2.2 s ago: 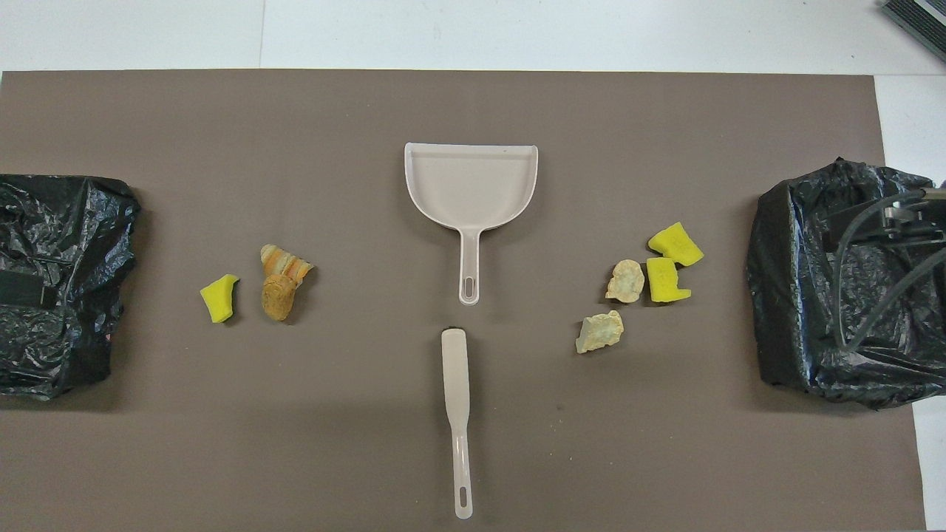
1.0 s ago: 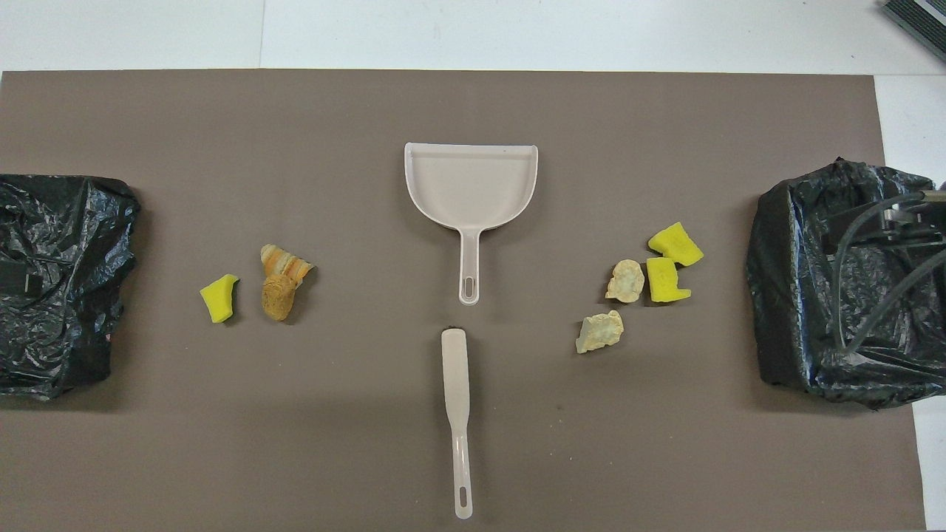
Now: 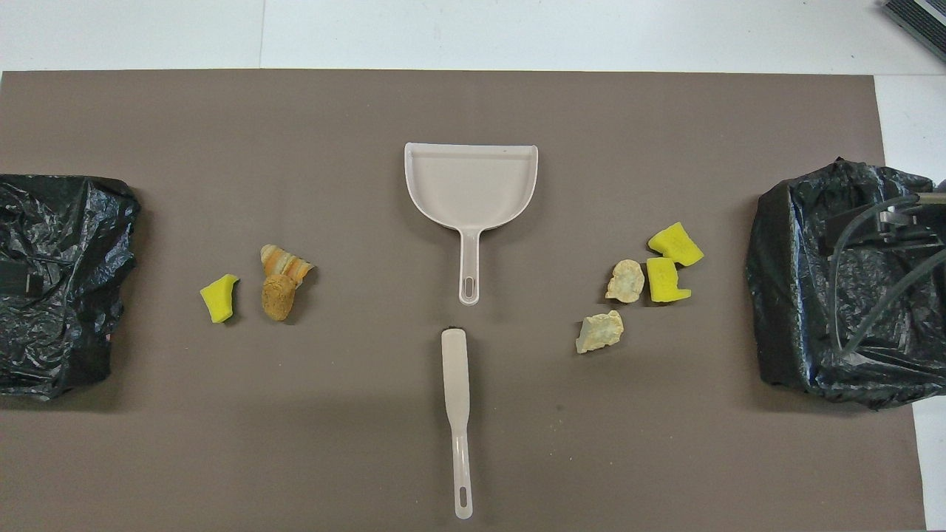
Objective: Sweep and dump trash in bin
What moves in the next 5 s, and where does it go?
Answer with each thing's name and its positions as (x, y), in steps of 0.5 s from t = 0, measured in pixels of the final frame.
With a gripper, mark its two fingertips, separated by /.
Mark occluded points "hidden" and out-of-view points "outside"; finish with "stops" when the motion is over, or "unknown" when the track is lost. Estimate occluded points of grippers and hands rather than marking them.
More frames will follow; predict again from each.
beige hand brush: (458, 420) (458, 420) (458, 420) (458, 420) (458, 420) (458, 420) (458, 420) (458, 420) (458, 420) (454, 423) (433, 433)
robot's left gripper: (28, 286)/outside (28, 286)/outside (41, 293)/outside (105, 302)/(12, 298) (310, 368)/(232, 364) (434, 421)/(368, 420) (486, 437)/(429, 437) (482, 458)/(434, 456) (473, 454)/(443, 453) (460, 457)/(444, 457) (427, 470)/(411, 469)
robot's right gripper: (907, 249)/(824, 245) (899, 254)/(816, 251) (891, 258)/(810, 255) (823, 242)/(746, 242) (721, 218)/(656, 211) (625, 209)/(567, 200) (553, 229)/(496, 221) (521, 243)/(466, 238) (509, 266)/(456, 264) (496, 270)/(459, 269) (487, 273)/(469, 274)

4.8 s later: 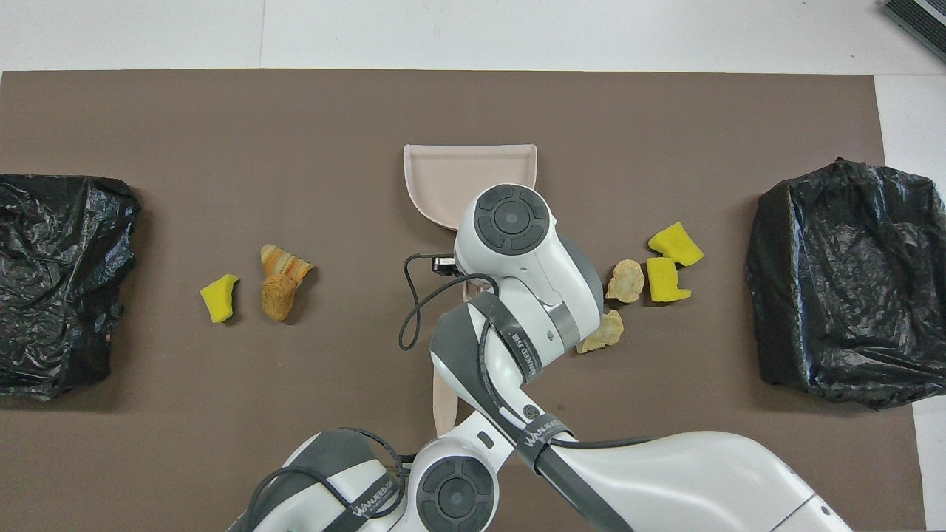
beige dustpan: (470, 204) (458, 201) (480, 207) (493, 241) (494, 277) (490, 298) (484, 300) (478, 300) stops
beige hand brush: (446, 429) (410, 441) (333, 436) (241, 388) (188, 319) (183, 296) (220, 317) (296, 316) (375, 338) (415, 347) (391, 334)
yellow sponge piece: (219, 299) (219, 299) (219, 299) (219, 299) (219, 299) (225, 301) (242, 306) (321, 304) (400, 325) (439, 336) (442, 334)
striped croissant piece: (285, 265) (285, 265) (285, 265) (285, 265) (285, 265) (285, 265) (285, 265) (332, 265) (401, 280) (453, 287) (466, 284)
brown nugget: (278, 297) (278, 297) (278, 297) (278, 297) (278, 297) (278, 297) (278, 297) (351, 303) (424, 324) (466, 335) (473, 333)
robot's left gripper: (442, 465)/(426, 464) (406, 484)/(391, 480) (332, 488)/(314, 483) (232, 433)/(214, 431) (175, 332)/(158, 334) (184, 339)/(169, 341) (228, 352)/(213, 355) (311, 350)/(296, 352) (390, 372)/(375, 374) (434, 383)/(418, 383) (393, 370)/(376, 372)
robot's right gripper: (490, 272)/(464, 272) (498, 272)/(480, 277) (564, 259)/(549, 272) (586, 263)/(579, 281) (591, 285)/(588, 304) (581, 289)/(580, 308) (571, 291)/(570, 309) (566, 292)/(565, 310) (563, 293)/(562, 312) (562, 293)/(561, 312) (567, 287)/(566, 306)

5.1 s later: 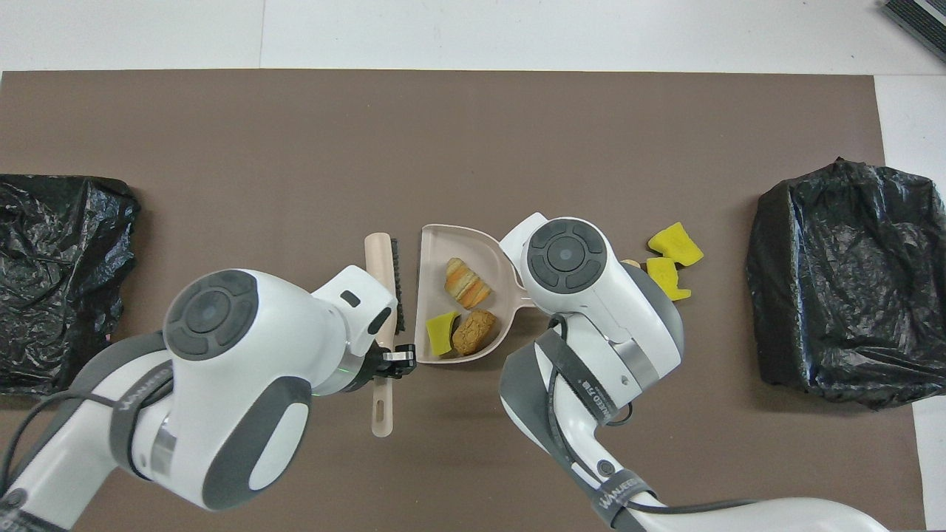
beige dustpan: (477, 294) (535, 271) (637, 285) (737, 286) (843, 278) (933, 273) (936, 268) (935, 259) (892, 222) (805, 195) (698, 180)
beige hand brush: (383, 330) (356, 365) (439, 397) (459, 403) (462, 407) stops
yellow sponge piece: (440, 332) (498, 312) (602, 328) (698, 328) (795, 320) (862, 305) (825, 291) (814, 294) stops
striped croissant piece: (467, 282) (521, 260) (615, 275) (707, 276) (812, 270) (893, 264) (848, 255) (823, 254) hidden hidden hidden
brown nugget: (473, 332) (535, 312) (641, 326) (740, 326) (838, 322) (903, 316) (860, 335) (843, 356) stops
robot's left gripper: (376, 375)/(358, 378) (375, 407)/(357, 409) (451, 432)/(435, 433) (475, 438)/(459, 440) (482, 442)/(451, 445) (471, 390)/(414, 400) (392, 322)/(334, 335) (286, 311)/(225, 317) (194, 301)/(130, 305) (104, 291)/(29, 294) (53, 290)/outside
robot's right gripper: (574, 281)/(572, 300) (644, 255)/(645, 275) (745, 252)/(750, 274) (885, 250)/(891, 273) outside outside outside outside outside (917, 261)/(897, 275) (744, 264)/(722, 267)

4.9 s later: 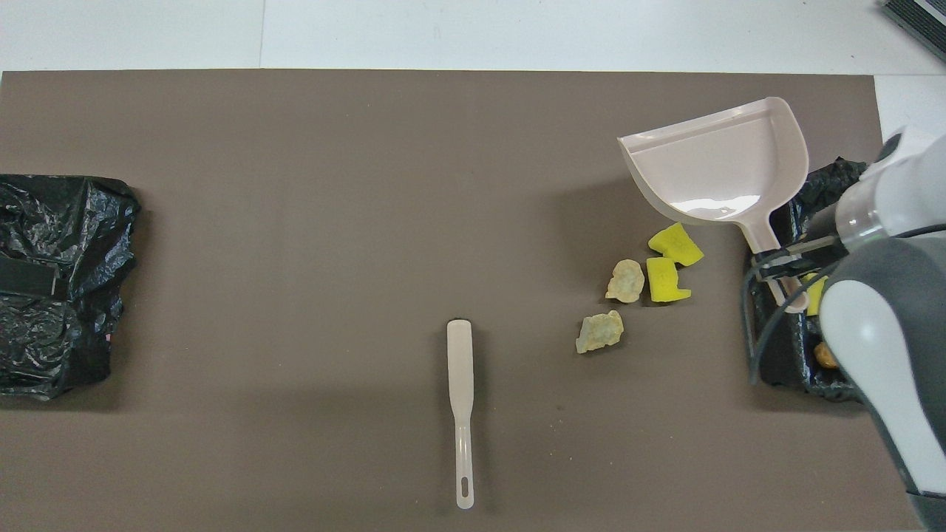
beige dustpan: (724, 180) (601, 178) (501, 177) (468, 180) stops
beige hand brush: (461, 411) (461, 411) (461, 411) (461, 411) (461, 411) (461, 411) (461, 411) (461, 411) (467, 409) (490, 403) (530, 390)
robot's left gripper: (55, 290)/outside (55, 287)/outside (57, 271)/outside (58, 280)/outside (48, 288)/outside (47, 286)/outside (27, 277)/outside (23, 266)/outside (27, 279)/outside (28, 285)/outside (26, 296)/outside
robot's right gripper: (783, 267)/(760, 272) (616, 254)/(595, 253) (512, 253)/(493, 251) (471, 247)/(448, 244) (485, 251)/(428, 245) (484, 332)/(424, 330) (496, 404)/(439, 400) (495, 444)/(444, 439) (493, 447)/(450, 442) (479, 445)/(464, 445) (537, 433)/(519, 432)

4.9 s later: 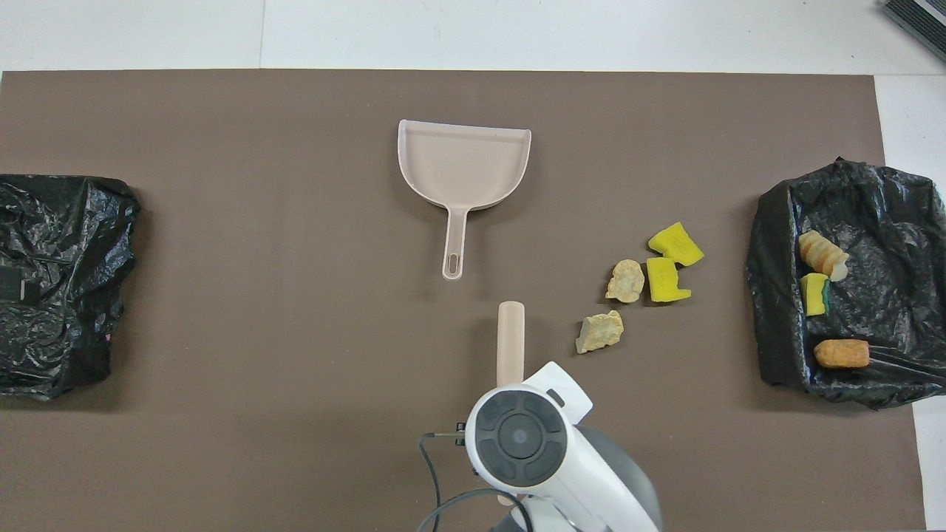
beige hand brush: (508, 398) (608, 360) (694, 329) (738, 314) (756, 305) (727, 309) (722, 310) (707, 311) (688, 314) (668, 318) (653, 323)
yellow sponge piece: (676, 244) (676, 244) (676, 244) (676, 244) (676, 244) (676, 242) (673, 242) (660, 244) (641, 246) (622, 248) (607, 252)
yellow sponge piece: (667, 281) (667, 281) (667, 281) (667, 281) (667, 281) (665, 281) (664, 281) (655, 281) (636, 282) (617, 283) (602, 286)
pale food scrap: (625, 281) (625, 281) (625, 281) (625, 281) (625, 281) (625, 281) (625, 281) (620, 283) (605, 288) (590, 294) (579, 299)
robot's left gripper: (25, 296)/outside (27, 296)/outside (29, 296)/outside (30, 296)/outside (31, 296)/outside (31, 296)/outside (32, 298)/outside (32, 299)/outside (30, 300)/outside (42, 298)/outside (252, 209)/(173, 214)
robot's right gripper: (517, 437)/(500, 436) (611, 405)/(593, 404) (735, 362)/(718, 364) (789, 335)/(773, 339) (779, 331)/(763, 335) (746, 334)/(731, 337) (742, 335)/(727, 338) (733, 336)/(718, 339) (712, 338)/(697, 342) (688, 344)/(674, 348) (666, 351)/(651, 355)

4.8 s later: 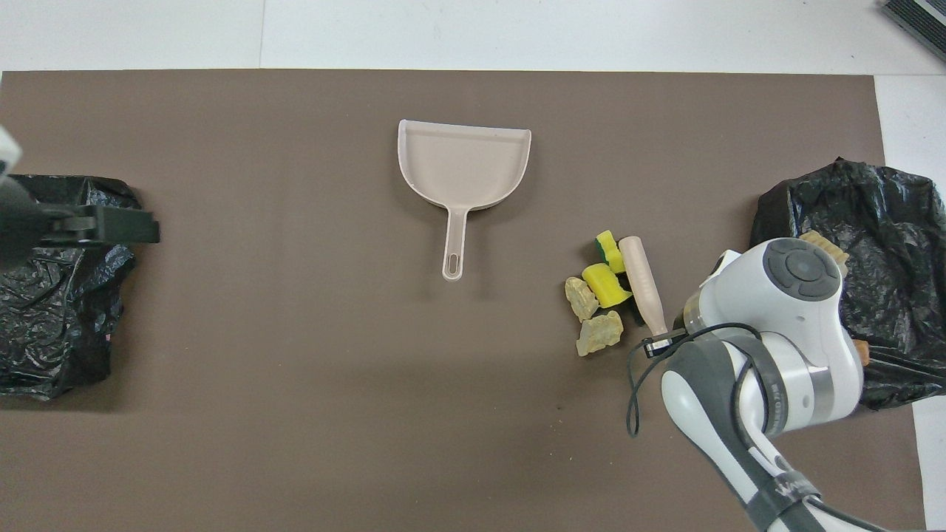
beige dustpan: (463, 180) (463, 180) (463, 180) (463, 180) (463, 180) (460, 177) (430, 167) (370, 204) (352, 272) (404, 291) (418, 304)
beige hand brush: (655, 321) (650, 327) (681, 318) (688, 314) (684, 319) (676, 323) (660, 328) (643, 333) (646, 337) (654, 342) (632, 347)
yellow sponge piece: (609, 251) (603, 254) (623, 248) (628, 248) (634, 245) (633, 245) (621, 248) (606, 251) (604, 255) (616, 257) (596, 257)
robot's left gripper: (146, 231)/(56, 234) (346, 201)/(276, 201) (457, 222)/(399, 220) (469, 226)/(414, 224) (478, 234)/(424, 230) (465, 242)/(438, 239) (422, 228)/(404, 222) (287, 254)/(272, 237) (260, 296)/(255, 276) (323, 323)/(319, 304) (339, 335)/(334, 317)
robot's right gripper: (675, 348)/(661, 351) (670, 355)/(656, 359) (701, 345)/(686, 347) (704, 342)/(689, 344) (703, 346)/(688, 348) (698, 350)/(683, 352) (673, 357)/(658, 358) (654, 365)/(639, 366) (663, 370)/(646, 371) (669, 373)/(653, 373) (655, 378)/(640, 379)

